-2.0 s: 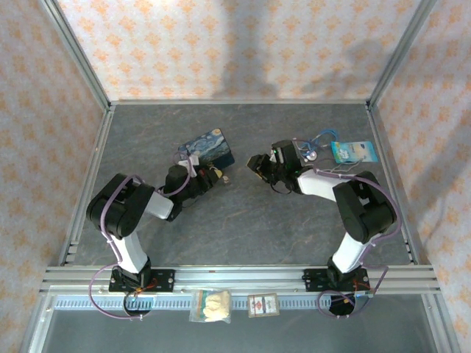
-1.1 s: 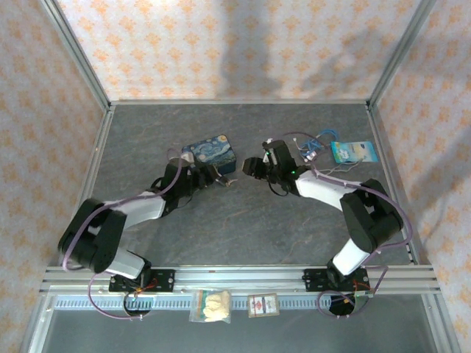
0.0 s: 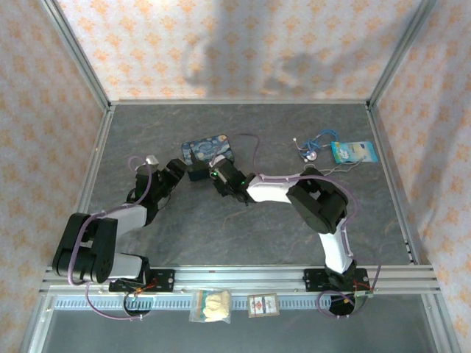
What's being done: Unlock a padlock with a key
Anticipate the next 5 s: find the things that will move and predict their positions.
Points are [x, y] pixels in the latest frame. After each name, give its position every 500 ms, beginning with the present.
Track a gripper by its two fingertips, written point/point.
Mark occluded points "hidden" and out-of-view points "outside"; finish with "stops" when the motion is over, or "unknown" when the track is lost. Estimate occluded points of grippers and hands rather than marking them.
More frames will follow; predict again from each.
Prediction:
robot's right gripper: [216, 185]/[223, 178] [215, 187]/[221, 179] [207, 191]/[212, 183] [208, 188]/[217, 177] [199, 180]/[212, 172] [198, 184]/[211, 178] [198, 187]/[210, 180] [201, 185]/[208, 181] [205, 186]/[214, 180] [210, 180]/[220, 174] [213, 180]/[221, 173]

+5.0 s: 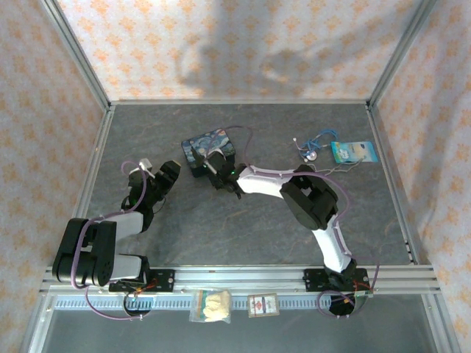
blue Starry Night tin box: [208, 152] [208, 149] [208, 150] [208, 150] [206, 150] [203, 151] [200, 154] [198, 156] stops
robot's left gripper: [176, 173]/[183, 163] [176, 172]/[183, 163] [176, 172]/[183, 163] [176, 172]/[183, 163] [180, 171]/[185, 165] [199, 177]/[200, 173] [199, 179]/[200, 174] [199, 174]/[200, 170] [199, 170]/[201, 167] [201, 170]/[201, 170] [201, 171]/[201, 171]
robot's right gripper: [213, 180]/[221, 173] [218, 174]/[218, 174] [218, 173]/[218, 173] [219, 174]/[219, 174] [211, 171]/[211, 171] [208, 173]/[208, 173] [201, 179]/[201, 179] [198, 181]/[198, 181] [198, 180]/[198, 180] [199, 179]/[199, 179] [201, 185]/[204, 174]

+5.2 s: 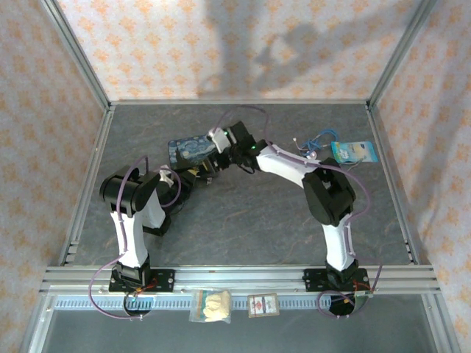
small black padlock: [202, 176] [201, 182] [195, 179] [189, 176] [203, 183] [217, 189] [236, 203] [244, 209] stops
small silver keys: [209, 181] [208, 187] [203, 185] [197, 183] [210, 190] [224, 197] [242, 211] [250, 218] stops
robot's left gripper: [200, 173]/[200, 173] [199, 180]/[199, 180] [198, 177]/[198, 177] [184, 172]/[184, 172] [186, 171]/[186, 171] [201, 169]/[201, 169] [244, 199]/[244, 199] [242, 197]/[251, 196] [196, 157]/[217, 154] [132, 162]/[158, 152] [126, 168]/[152, 159]
robot's right gripper: [204, 165]/[210, 156] [200, 145]/[213, 140] [203, 148]/[217, 145] [205, 147]/[219, 145] [204, 147]/[224, 143] [223, 141]/[247, 131] [272, 144]/[299, 140] [306, 149]/[333, 151] [318, 155]/[345, 158] [317, 165]/[344, 167] [318, 162]/[344, 164]

